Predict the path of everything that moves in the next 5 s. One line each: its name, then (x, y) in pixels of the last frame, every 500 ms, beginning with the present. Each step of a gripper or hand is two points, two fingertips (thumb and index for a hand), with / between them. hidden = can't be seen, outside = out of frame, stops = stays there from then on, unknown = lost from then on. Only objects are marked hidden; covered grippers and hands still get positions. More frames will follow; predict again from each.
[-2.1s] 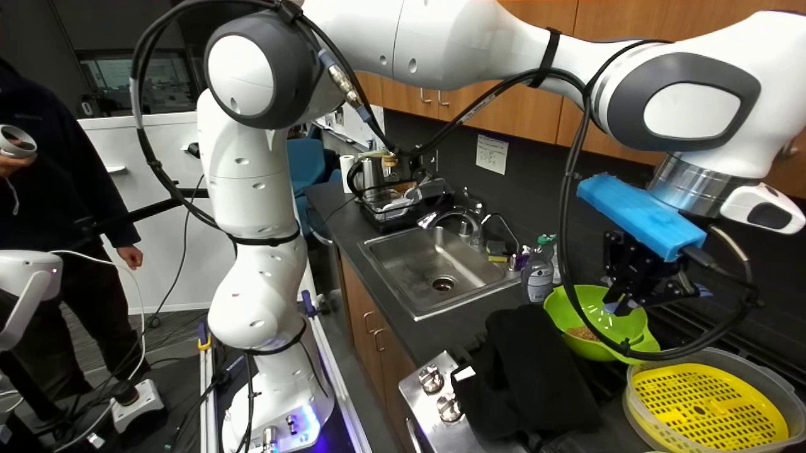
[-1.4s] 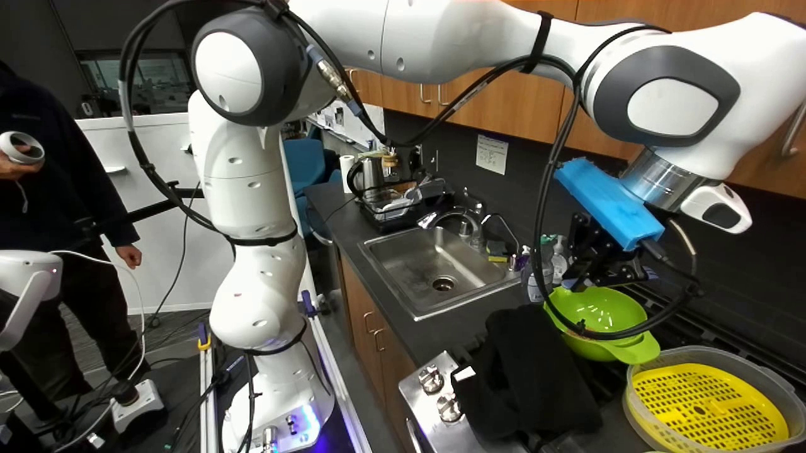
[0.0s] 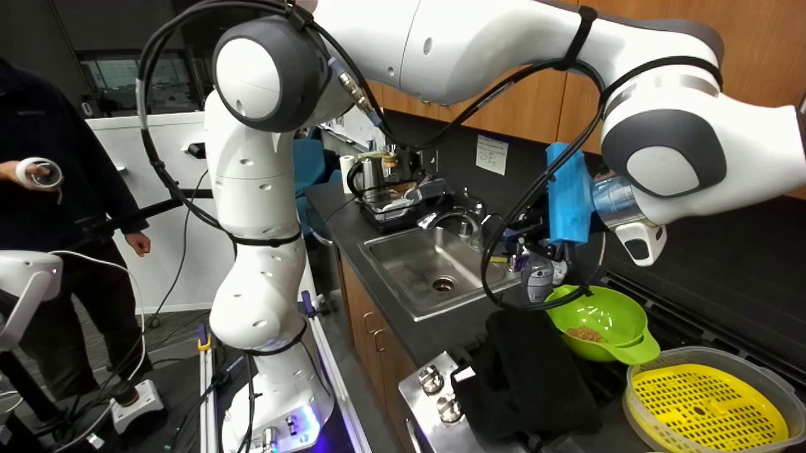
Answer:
white VR controller: (38, 174) (39, 184) (42, 200) (41, 203) (45, 200) (50, 201) (59, 205) (63, 210) (62, 214) (63, 220) (70, 227)
hand on the left: (38, 171)/(53, 185) (39, 180)/(52, 194) (42, 195)/(54, 207) (42, 197)/(52, 208) (43, 191)/(55, 205) (49, 190)/(60, 204) (58, 193)/(69, 204) (60, 199)/(74, 200) (60, 203)/(74, 205) (61, 210)/(75, 210) (65, 218)/(80, 215)
gripper: (510, 240)/(510, 230) (512, 236)/(514, 226) (525, 246)/(528, 237) (550, 257)/(555, 248) (568, 255)/(573, 247) (568, 253)/(573, 245) (559, 252)/(565, 245) (538, 255)/(543, 249) (524, 258)/(529, 252) (526, 260)/(531, 254) (529, 266)/(534, 260)

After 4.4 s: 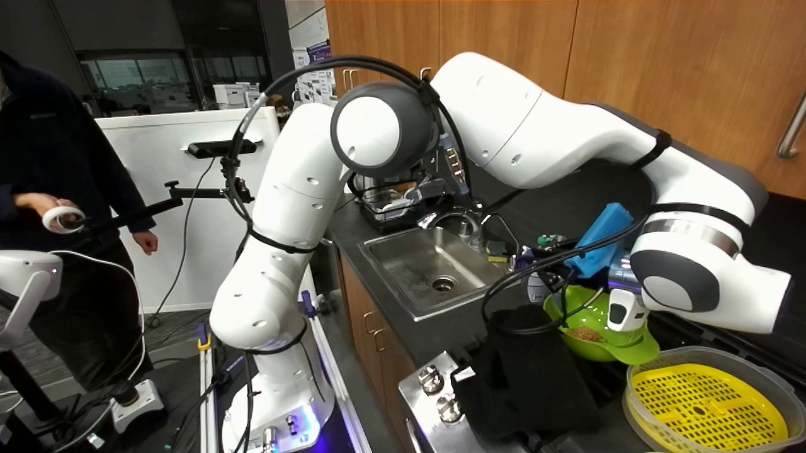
white VR controller: (62, 218) (68, 226) (76, 230) (77, 234) (75, 238) (73, 243) (74, 244) (76, 240) (71, 239) (66, 238) (77, 245)
hand on the left: (60, 208)/(74, 209) (64, 217)/(79, 214) (69, 224)/(84, 219) (67, 230)/(80, 226) (65, 235)/(80, 230) (63, 238)/(80, 234) (66, 241)/(81, 235) (70, 239)/(83, 233) (63, 238)/(77, 231) (57, 238)/(72, 228) (66, 241)/(81, 235)
gripper: (525, 260)/(531, 254) (528, 265)/(533, 259) (533, 272)/(538, 266) (540, 276)/(544, 270) (541, 287)/(546, 281) (547, 294)/(552, 288) (555, 298)/(560, 292) (553, 294)/(557, 287) (547, 288)/(551, 281) (552, 295)/(556, 288) (553, 300)/(557, 293)

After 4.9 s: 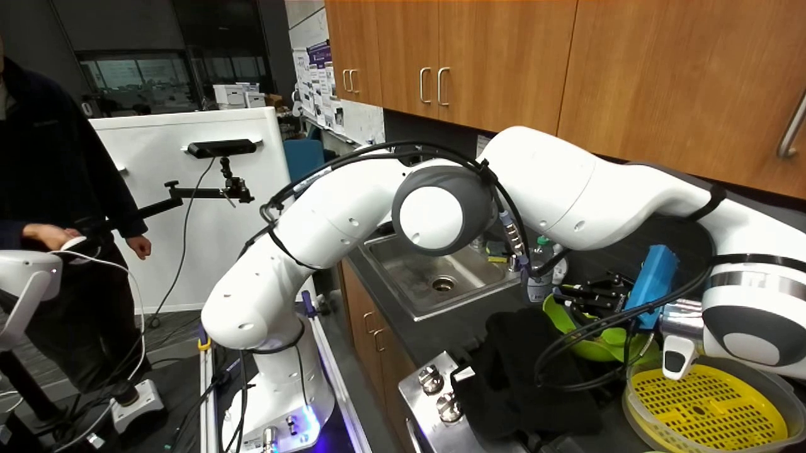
white VR controller: (74, 244) (86, 246) (97, 242) (98, 235) (87, 239) (77, 241) (68, 250) (76, 254) (92, 249) (106, 242) (97, 238)
hand on the left: (63, 242)/(79, 234) (74, 241)/(86, 237) (84, 237)/(94, 233) (84, 234)/(95, 226) (73, 239)/(84, 233) (67, 239)/(81, 231) (59, 246)/(74, 239) (66, 247)/(81, 240) (77, 242)/(91, 239) (86, 236)/(100, 236) (80, 235)/(93, 231)

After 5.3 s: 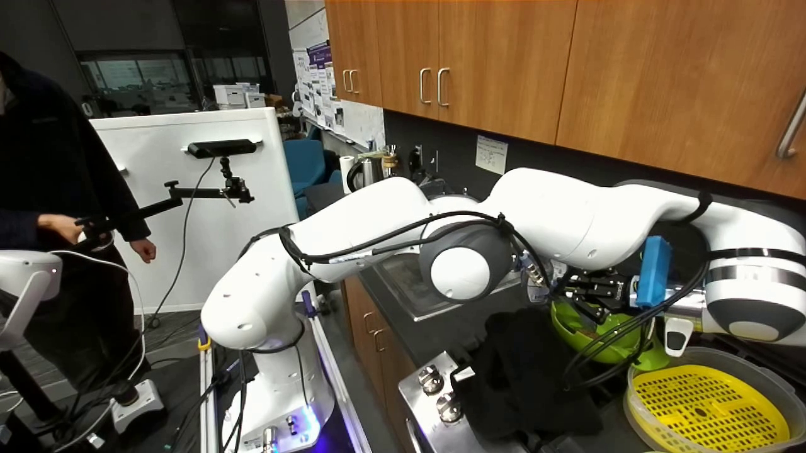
white VR controller: (91, 235) (76, 236) (71, 247) (88, 247) (101, 241) (91, 233) (71, 220) (58, 216) (52, 208) (49, 198) (45, 197)
hand on the left: (77, 235)/(88, 229) (65, 238)/(78, 228) (59, 245)/(76, 237) (74, 242)/(88, 236) (83, 237)/(96, 233) (76, 235)/(87, 229) (64, 218)/(73, 228) (53, 211)/(61, 227) (48, 204)/(58, 220) (46, 194)/(57, 210) (43, 192)/(53, 208)
gripper: (553, 290)/(556, 283) (556, 295)/(559, 287) (561, 305)/(564, 297) (565, 309)/(568, 302) (557, 301)/(560, 294) (549, 294)/(552, 287) (561, 300)/(563, 293) (571, 313)/(573, 305) (567, 315)/(569, 307) (546, 312)/(549, 304) (530, 292)/(533, 285)

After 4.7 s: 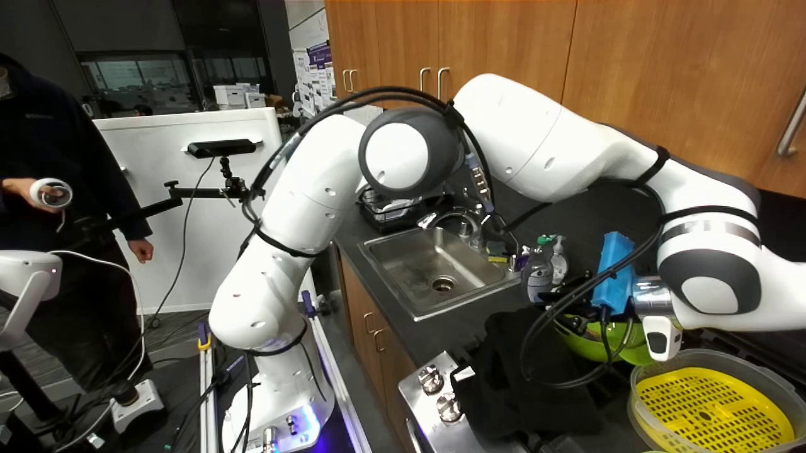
white VR controller: (48, 194) (42, 199) (31, 208) (29, 209) (26, 218) (24, 228) (28, 231) (32, 233) (32, 234) (29, 231) (27, 228)
hand on the left: (45, 190)/(57, 205) (40, 194)/(50, 210) (30, 204)/(42, 219) (29, 205)/(40, 220) (26, 215)/(38, 229) (25, 224)/(36, 238) stops
gripper: (536, 306)/(538, 298) (527, 284)/(530, 277) (531, 290)/(535, 282) (541, 300)/(545, 292) (549, 301)/(553, 293) (563, 314)/(567, 306) (595, 343)/(599, 334) (620, 350)/(623, 341) (629, 345)/(631, 336) (639, 348)/(641, 338) (642, 354)/(645, 334)

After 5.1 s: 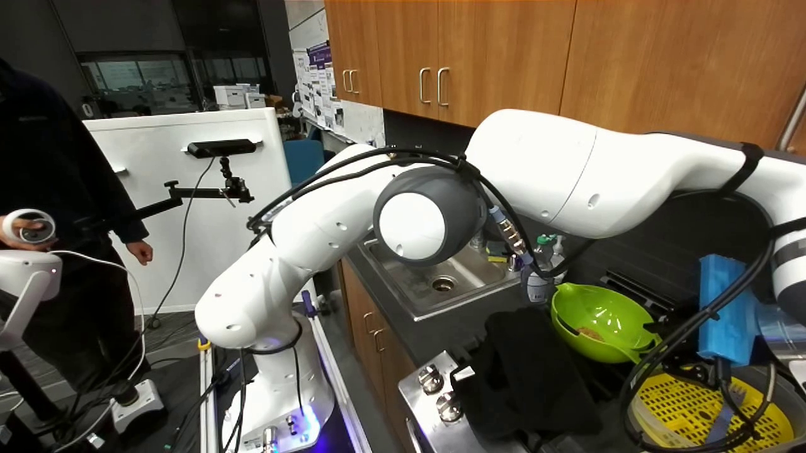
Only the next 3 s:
white VR controller: (26, 228) (15, 202) hidden hidden hidden hidden hidden
hand on the left: (29, 224)/(38, 239) (22, 199)/(34, 217) outside outside outside outside outside
hand on the right: (144, 264)/(151, 259) (142, 264)/(151, 259) (131, 268)/(141, 263) (119, 273)/(130, 267) (107, 277)/(118, 271) stops
gripper: (643, 357)/(646, 330) (653, 372)/(656, 323) (662, 375)/(662, 325) (622, 374)/(630, 327) (616, 402)/(626, 350) (642, 444)/(643, 381) (660, 432)/(649, 373)

